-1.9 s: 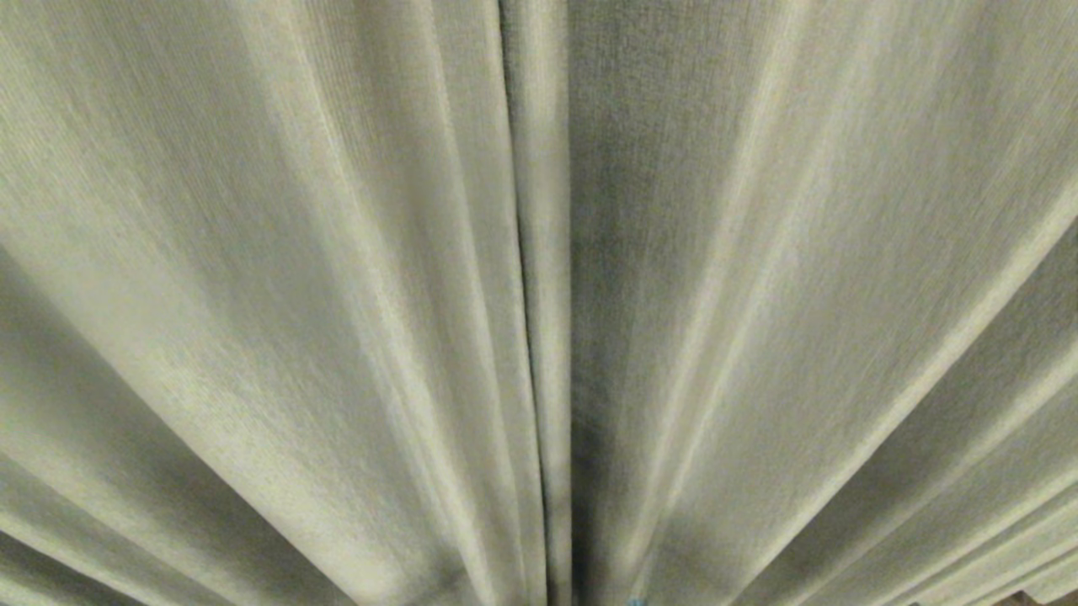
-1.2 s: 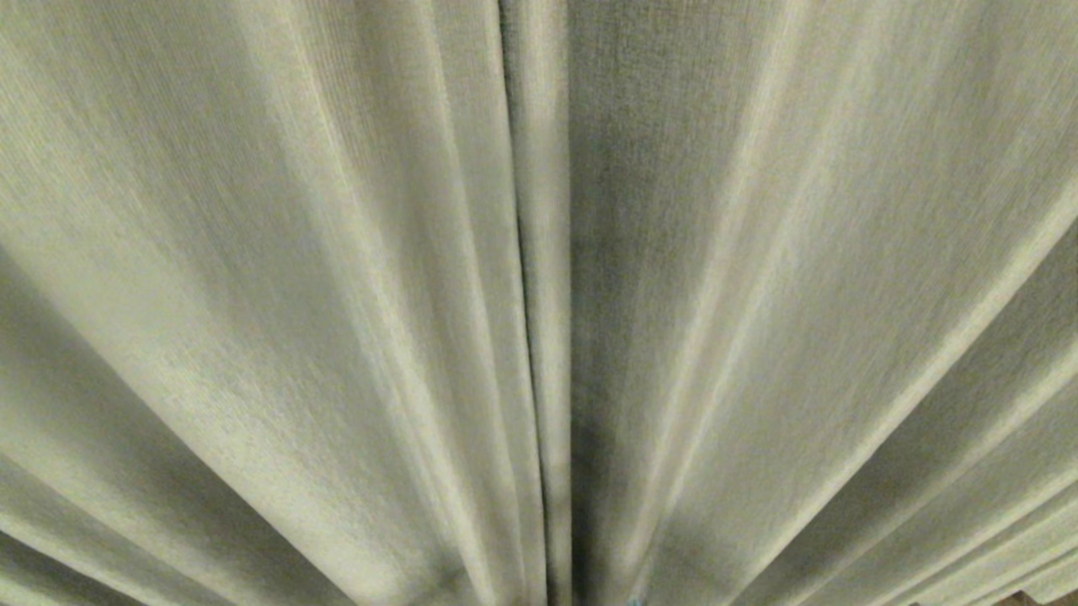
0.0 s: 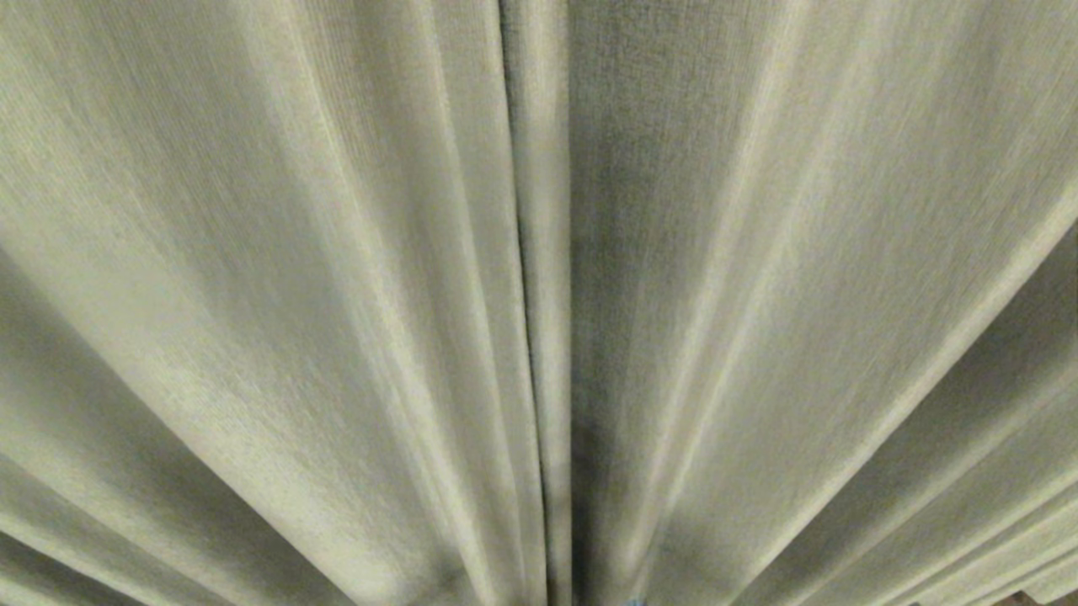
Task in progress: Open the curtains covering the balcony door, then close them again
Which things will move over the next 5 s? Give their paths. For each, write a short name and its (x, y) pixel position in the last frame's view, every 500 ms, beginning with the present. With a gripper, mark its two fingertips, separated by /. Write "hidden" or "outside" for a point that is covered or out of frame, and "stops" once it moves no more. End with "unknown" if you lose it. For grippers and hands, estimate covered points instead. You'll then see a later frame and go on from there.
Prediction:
right gripper: outside outside outside outside (1006, 32)/(1016, 20) (980, 21)/(993, 12) (955, 9)/(969, 4) (963, 2)/(978, 0) outside outside outside

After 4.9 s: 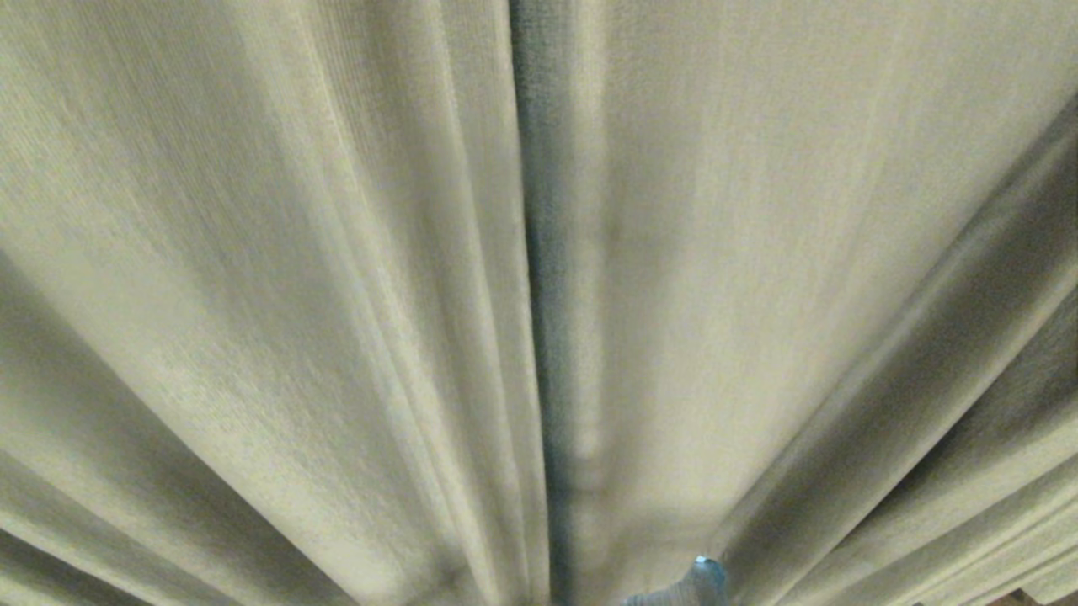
beige blackout curtain: (269, 303) (269, 303) (269, 303) (269, 303) (269, 303) (269, 303) (269, 303) (269, 303) (268, 304) (254, 313) (196, 338)
beige blackout curtain: (807, 298) (815, 296) (830, 296) (840, 298) (849, 300) (858, 301) (865, 303) (873, 305) (883, 307) (897, 314) (905, 324)

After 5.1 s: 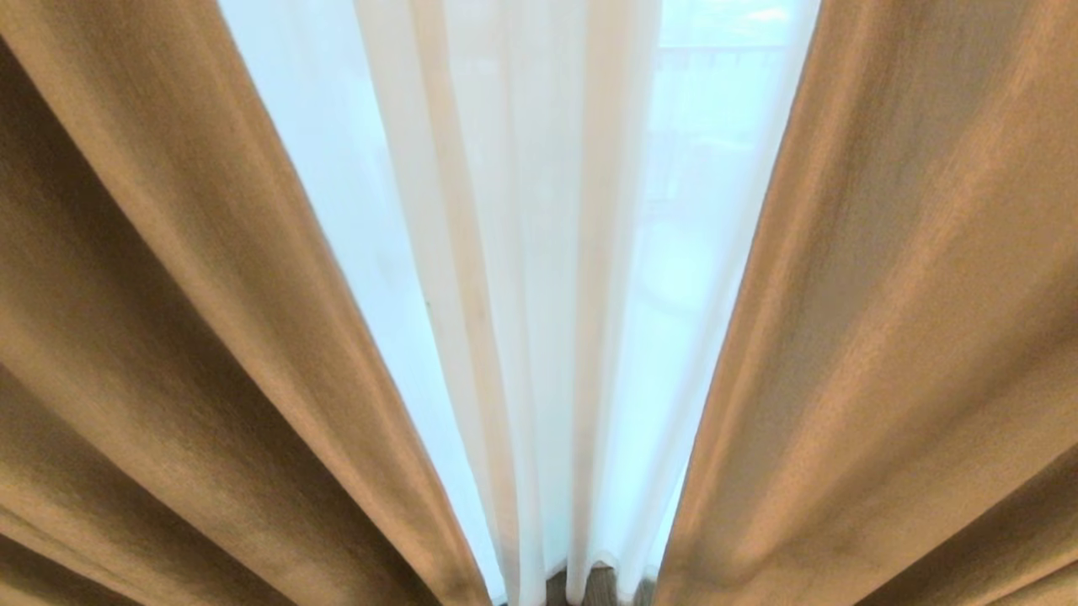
beige blackout curtain: (189, 342) (137, 408) (121, 466) (106, 493) (90, 520) (79, 542) (73, 550) (73, 550) (58, 569) (41, 585) (25, 593)
beige blackout curtain: (906, 325) (902, 331) (913, 342) (927, 370) (941, 398) (955, 429) (972, 481) (997, 529) (1010, 543) stops
white sheer curtain: (275, 303) (257, 306) (253, 308) (258, 307) stops

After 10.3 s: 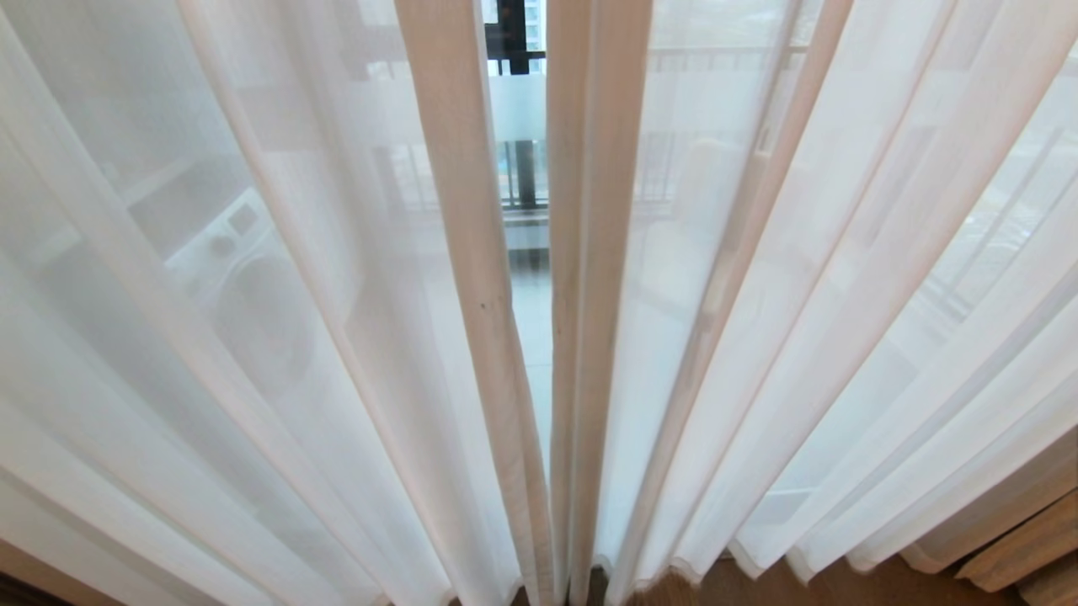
white sheer curtain: (263, 306) (263, 306) (263, 306) (263, 306) (263, 306) (262, 307) (259, 308) (252, 310) (233, 321) (208, 335) (184, 348)

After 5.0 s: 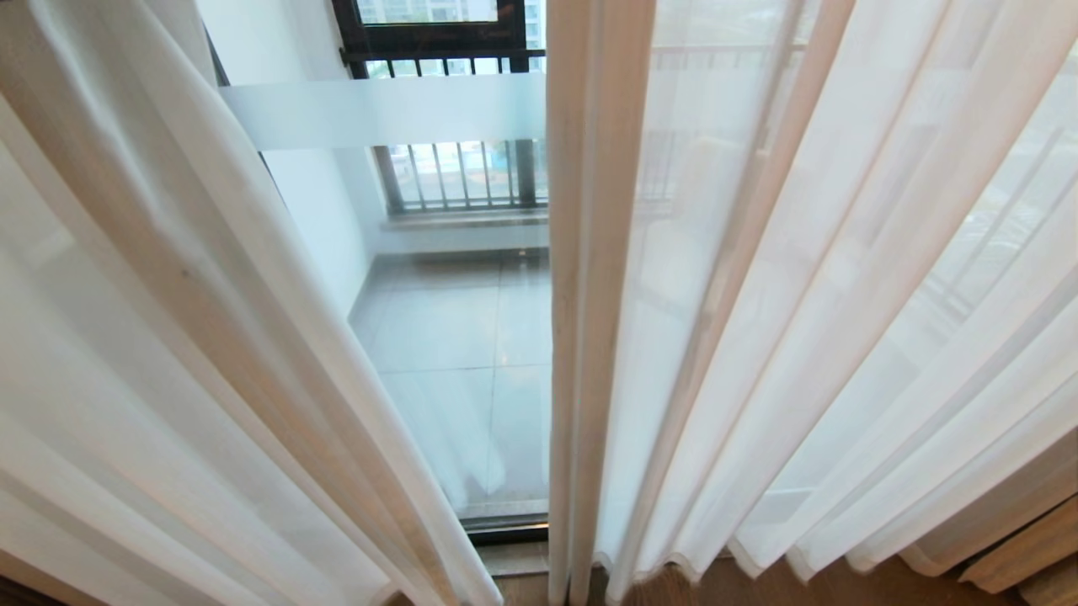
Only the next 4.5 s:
white sheer curtain: (184, 348) (170, 352) (157, 355) (149, 357) (154, 358) (158, 354) (162, 350) stops
white sheer curtain: (800, 279) (800, 279) (800, 279) (800, 279) (800, 279) (800, 279) (807, 281) (826, 285) (844, 290) (889, 313)

